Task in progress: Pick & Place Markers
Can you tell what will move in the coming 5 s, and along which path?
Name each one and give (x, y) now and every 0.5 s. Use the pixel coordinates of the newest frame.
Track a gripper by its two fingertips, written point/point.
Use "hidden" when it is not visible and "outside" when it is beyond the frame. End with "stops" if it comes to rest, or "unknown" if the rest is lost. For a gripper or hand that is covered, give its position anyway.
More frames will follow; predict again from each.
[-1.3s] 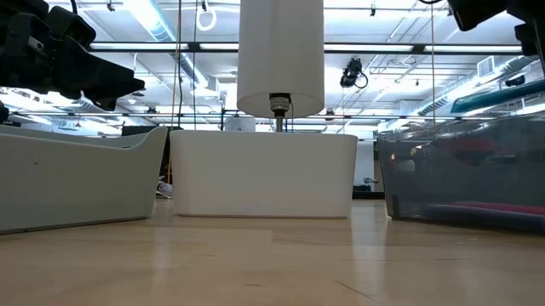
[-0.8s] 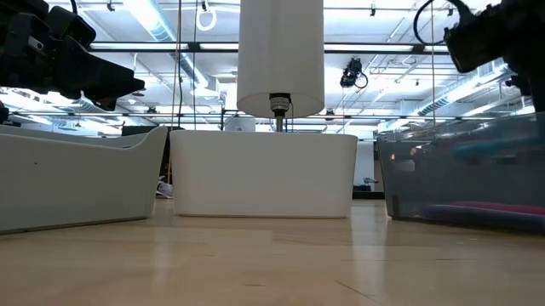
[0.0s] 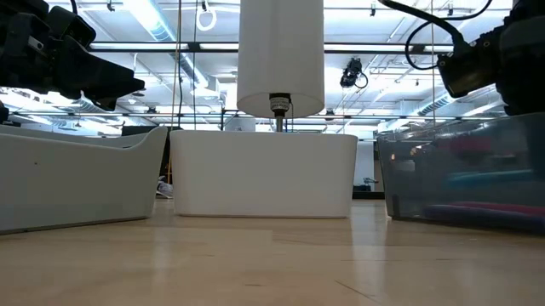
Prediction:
teal marker: (504, 177) (505, 189) (505, 202) (506, 209) stops
robot's right gripper: (543, 181)/(543, 181) (536, 180)/(536, 183) outside/(542, 185) (491, 138)/(489, 150) (381, 58)/(388, 70) (362, 55)/(368, 66) (392, 70)/(399, 80) (406, 85)/(414, 92) (415, 100)/(424, 106) (412, 97)/(419, 101) (412, 96)/(419, 102)

